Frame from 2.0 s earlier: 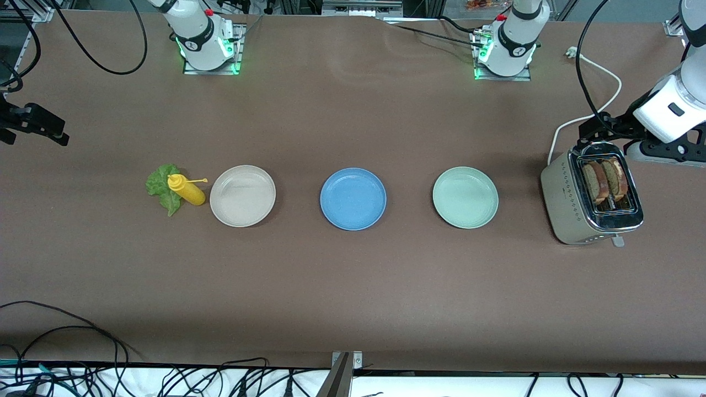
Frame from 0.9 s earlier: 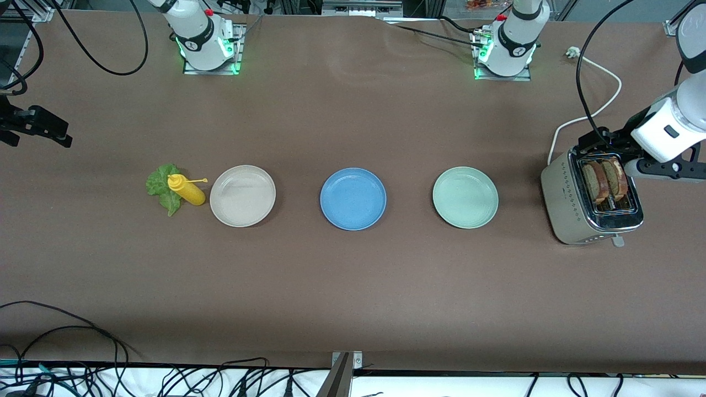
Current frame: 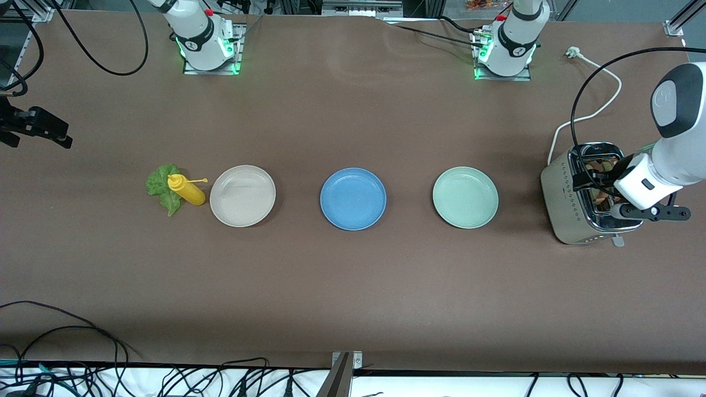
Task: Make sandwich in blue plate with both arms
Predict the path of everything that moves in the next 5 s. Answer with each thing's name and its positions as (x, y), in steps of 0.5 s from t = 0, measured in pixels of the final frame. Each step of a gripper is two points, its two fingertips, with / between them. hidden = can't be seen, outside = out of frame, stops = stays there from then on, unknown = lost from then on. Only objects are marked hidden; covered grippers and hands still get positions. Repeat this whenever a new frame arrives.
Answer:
toasted bread slice: (591, 184) (591, 184) (591, 184) (591, 184) (591, 184) (592, 184) (594, 184) (596, 184) (603, 186) (611, 192) (593, 195)
robot's left gripper: (575, 187)/(613, 189) (582, 190)/(619, 192) (584, 192)/(620, 192) (586, 193)/(622, 195) (584, 194)/(619, 195) (584, 188)/(607, 189) (590, 183)/(600, 184) (600, 185)/(603, 186) (611, 185)/(614, 186) (623, 182)/(627, 183) (607, 183)/(611, 184)

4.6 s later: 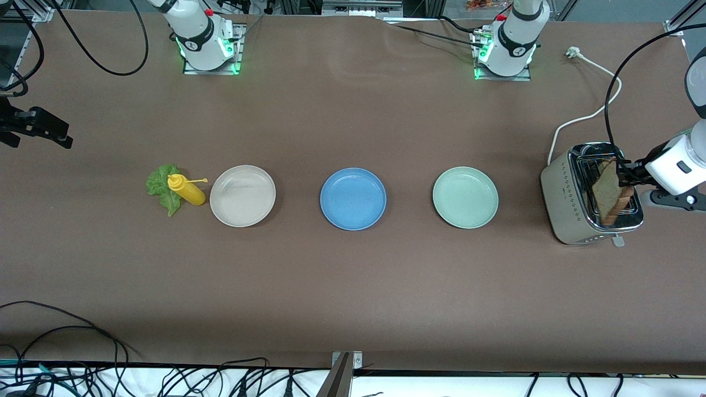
toasted bread slice: (612, 193) (589, 196) (535, 189) (479, 175) (437, 170) (404, 174) (378, 183) (350, 187) (348, 194) stops
robot's left gripper: (621, 182)/(625, 183) (602, 184)/(605, 184) (543, 178)/(547, 179) (489, 169)/(492, 170) (447, 164)/(450, 165) (411, 167)/(413, 169) (385, 180)/(387, 180) (358, 182)/(360, 183) (355, 189)/(357, 190) (354, 192)/(356, 193) (349, 191)/(360, 193)

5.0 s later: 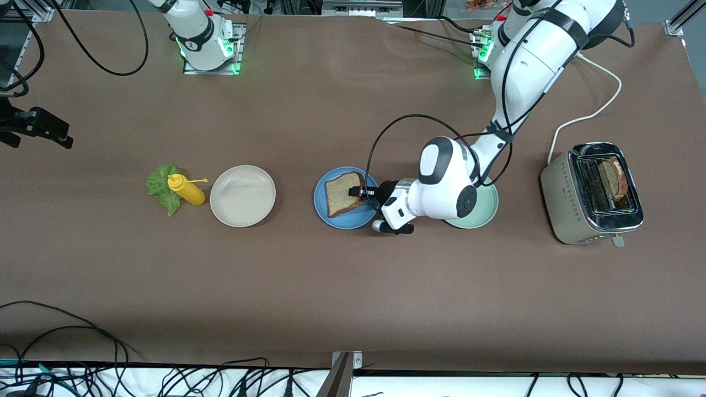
robot's left gripper: (349, 191)/(360, 193) (352, 194)/(375, 200) (356, 194)/(381, 202) (372, 191)/(400, 199) (406, 186)/(438, 194) (440, 176)/(476, 185) (488, 176)/(527, 180) (524, 169)/(566, 170) (571, 158)/(615, 160) (566, 133)/(610, 137) (567, 130)/(611, 134)
robot's right gripper: (20, 143)/(68, 144) (20, 143)/(68, 144) (20, 143)/(68, 144) (20, 143)/(68, 144) (20, 143)/(68, 144) (24, 145)/(72, 146) (32, 149)/(79, 149) (69, 174)/(111, 172) (88, 203)/(123, 193) (119, 209)/(144, 194) (149, 208)/(165, 195)

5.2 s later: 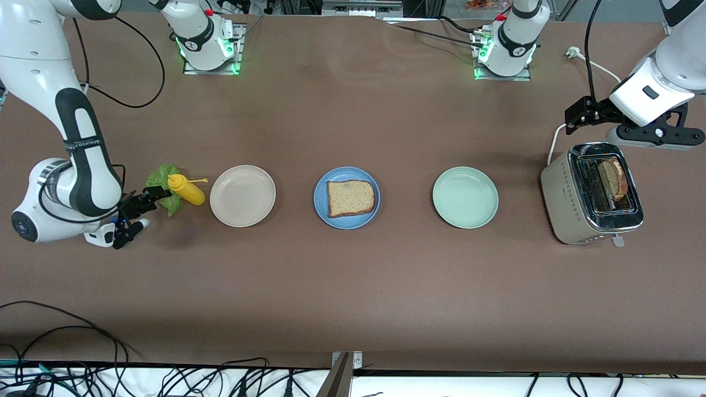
green lettuce leaf: (165, 187) (164, 188) (152, 188) (128, 172) (159, 160) (202, 157) (269, 176) (312, 190) (336, 199) (340, 204) (339, 206)
robot's right gripper: (155, 205)/(169, 193) (165, 196)/(166, 195) (153, 194)/(154, 193) (119, 173)/(120, 172) (135, 158)/(136, 157) (201, 166)/(202, 166) (268, 185)/(269, 185) (326, 198)/(327, 198) (340, 208)/(341, 209) (327, 218)/(341, 220) (291, 231)/(323, 228)

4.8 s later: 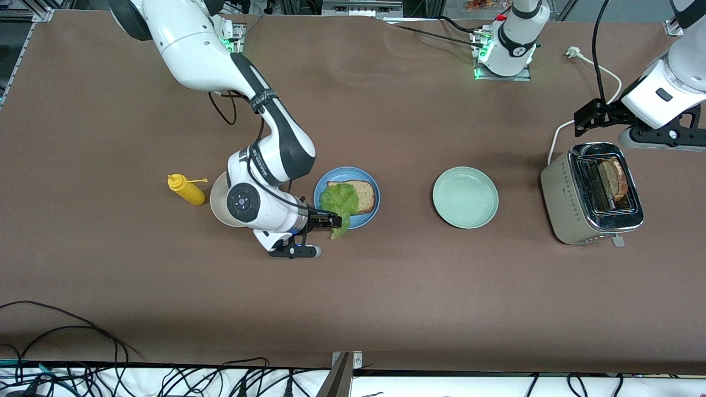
yellow mustard bottle: (186, 190) (186, 190) (186, 190) (186, 190) (186, 190) (186, 190) (186, 190) (187, 190) (189, 192) (185, 193) (211, 194)
robot's right gripper: (310, 225)/(336, 225) (254, 222)/(290, 219) (191, 204)/(228, 197) (134, 191)/(167, 176) (136, 186)/(158, 164) (152, 196)/(166, 170) (173, 201)/(183, 173) (185, 198)/(192, 178) (188, 198)/(189, 193) (184, 196)/(185, 193) (200, 196)/(202, 192)

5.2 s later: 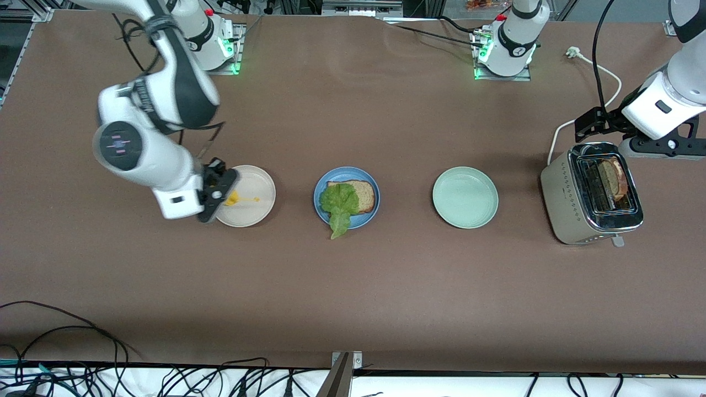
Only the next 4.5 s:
yellow mustard bottle: (225, 195) (250, 195) (268, 194) (284, 192) (289, 191) (270, 192) (234, 195) (206, 205) (181, 208) (168, 203)
robot's left gripper: (578, 138)/(622, 140) (578, 138)/(622, 140) (578, 138)/(622, 140) (578, 138)/(622, 140) (578, 138)/(622, 140) (578, 138)/(622, 140) (578, 138)/(622, 140) (578, 139)/(622, 141) (565, 169)/(606, 171) (569, 193)/(608, 195)
robot's right gripper: (216, 194)/(218, 191) (254, 198)/(256, 194) (286, 196)/(286, 193) (294, 194)/(293, 190) (295, 194)/(295, 191) (276, 195)/(276, 192) (245, 197)/(247, 194) (202, 208)/(203, 204) (181, 210)/(182, 206) (170, 204)/(169, 200)

